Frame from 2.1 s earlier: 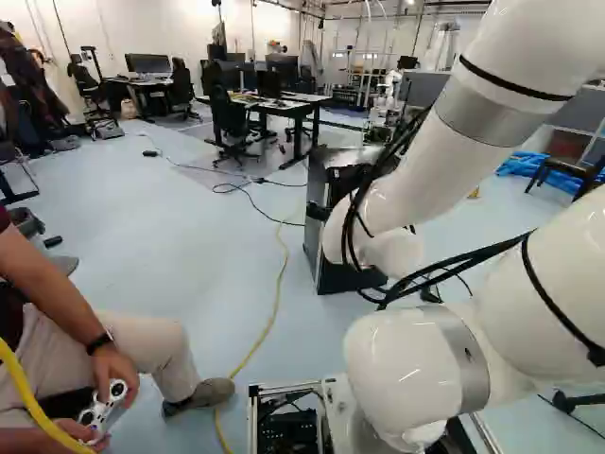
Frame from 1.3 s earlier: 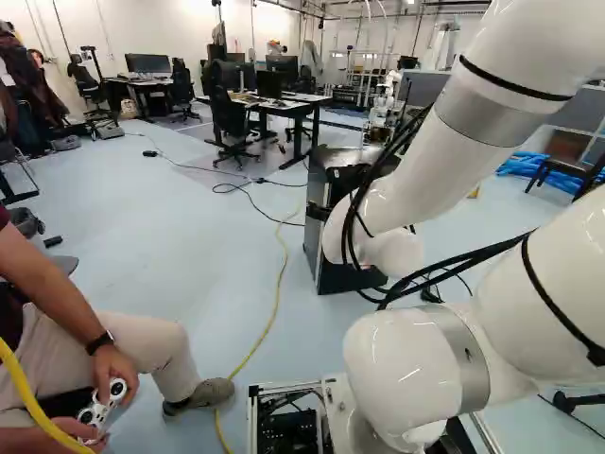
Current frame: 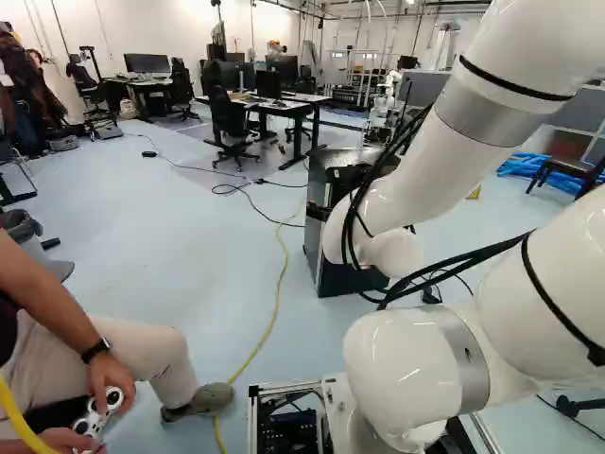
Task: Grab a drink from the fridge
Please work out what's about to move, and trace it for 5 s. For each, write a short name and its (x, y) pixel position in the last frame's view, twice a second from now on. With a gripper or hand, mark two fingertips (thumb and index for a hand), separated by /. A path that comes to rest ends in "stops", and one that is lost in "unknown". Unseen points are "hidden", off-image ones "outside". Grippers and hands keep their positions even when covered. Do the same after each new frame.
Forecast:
white game controller: (97, 421) (95, 429) (92, 437) (89, 445) stops
human hand on the right: (101, 412)/(120, 413) (99, 421)/(118, 422) (97, 429)/(116, 431) (95, 437)/(113, 440) (95, 436)/(117, 436) (95, 437)/(115, 436) stops
robot's right gripper: (313, 204)/(354, 202) (313, 204)/(354, 202) (313, 204)/(354, 202) (312, 202)/(353, 201) (308, 193)/(349, 194) (304, 193)/(343, 196) (307, 192)/(344, 198) (314, 192)/(349, 200) (321, 193)/(354, 203) (328, 194)/(360, 207) (330, 196)/(360, 210)

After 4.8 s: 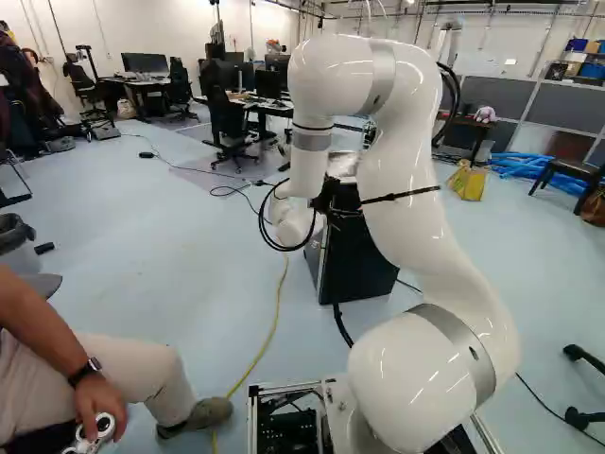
black mini fridge door: (367, 242) (367, 242) (367, 242) (367, 242) (367, 242) (368, 244) (369, 246) (374, 253) (379, 259) (384, 263) (389, 267)
human hand on the right: (92, 439)/(114, 440) (92, 441)/(111, 440) (88, 444)/(111, 441) (85, 444)/(110, 440) (82, 444)/(110, 440) (79, 444)/(110, 440) (77, 444)/(110, 440) stops
robot's right gripper: (331, 196)/(361, 210) (329, 195)/(359, 209) (329, 194)/(358, 208) (331, 191)/(360, 206) (333, 189)/(362, 204) (336, 189)/(365, 204) (341, 192)/(371, 207) (347, 198)/(379, 212) (354, 204)/(388, 219) (362, 211)/(399, 226) (373, 217)/(413, 232)

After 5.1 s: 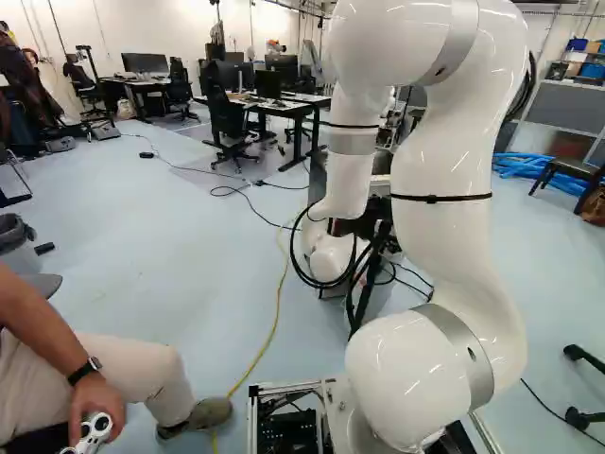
black mini fridge door: (390, 268) (397, 270) (406, 273) (415, 275) (425, 276) (436, 276) (445, 275) (453, 273) (458, 271) stops
robot's right gripper: (376, 218)/(417, 234) (393, 224)/(436, 241) (411, 231)/(457, 252) (431, 238)/(480, 262) (454, 243)/(503, 273) (477, 246)/(523, 279) (496, 246)/(540, 281) (516, 246)/(556, 283) (534, 246)/(571, 284) (534, 249)/(574, 288) (509, 243)/(556, 279)

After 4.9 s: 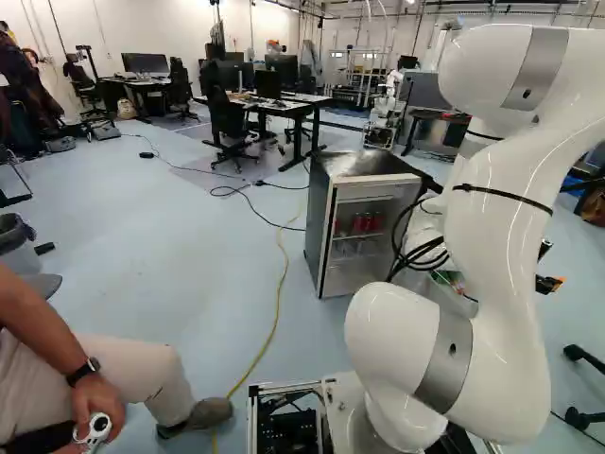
human hand on the right: (82, 437)/(109, 440) (82, 441)/(109, 440) (83, 443)/(109, 440) (84, 442)/(110, 439) (85, 441)/(110, 438) (88, 441)/(111, 438) (89, 441)/(111, 438) (89, 441)/(110, 439) (90, 441)/(110, 439) (92, 440)/(111, 438) (95, 434)/(115, 433)
robot's right gripper: (516, 245)/(562, 282) (478, 236)/(528, 265) (445, 226)/(493, 248) (416, 225)/(459, 241) (389, 227)/(429, 238) (366, 231)/(402, 239) (360, 233)/(393, 239) (356, 226)/(388, 230) (354, 224)/(384, 227) stops

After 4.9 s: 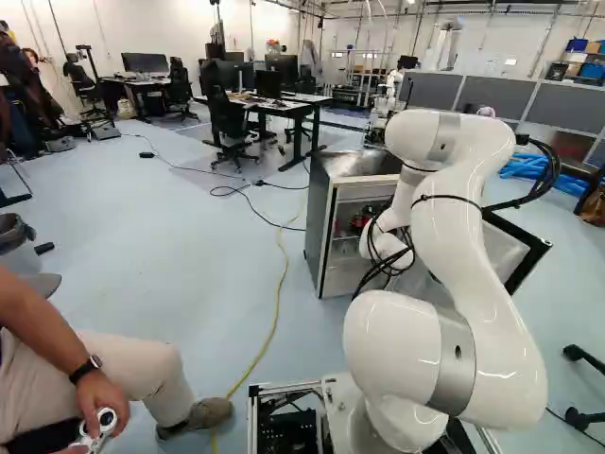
human hand on the left: (88, 448)/(100, 452) (93, 440)/(107, 451) (97, 433)/(112, 449) stops
human hand on the right: (95, 436)/(114, 434) (98, 426)/(119, 426) (101, 418)/(122, 420) (100, 420)/(122, 420) (106, 411)/(122, 420) (111, 405)/(123, 420) (111, 405)/(123, 421) (102, 417)/(122, 420) stops
robot's right gripper: (353, 225)/(382, 227) (352, 226)/(379, 228) (351, 228)/(378, 230) (349, 225)/(376, 227) (349, 226)/(375, 228) (350, 226)/(373, 228) (352, 226)/(371, 227) (353, 226)/(369, 227) (353, 226)/(369, 226) (351, 224)/(367, 224) (350, 222)/(366, 222)

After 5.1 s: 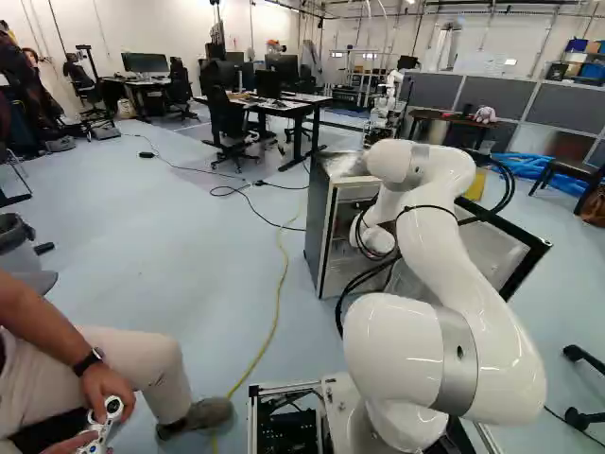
human hand on the left: (96, 434)/(112, 450) (96, 434)/(112, 450) (96, 434)/(112, 450) (95, 437)/(112, 450) (94, 442)/(112, 450) (93, 447)/(112, 450) stops

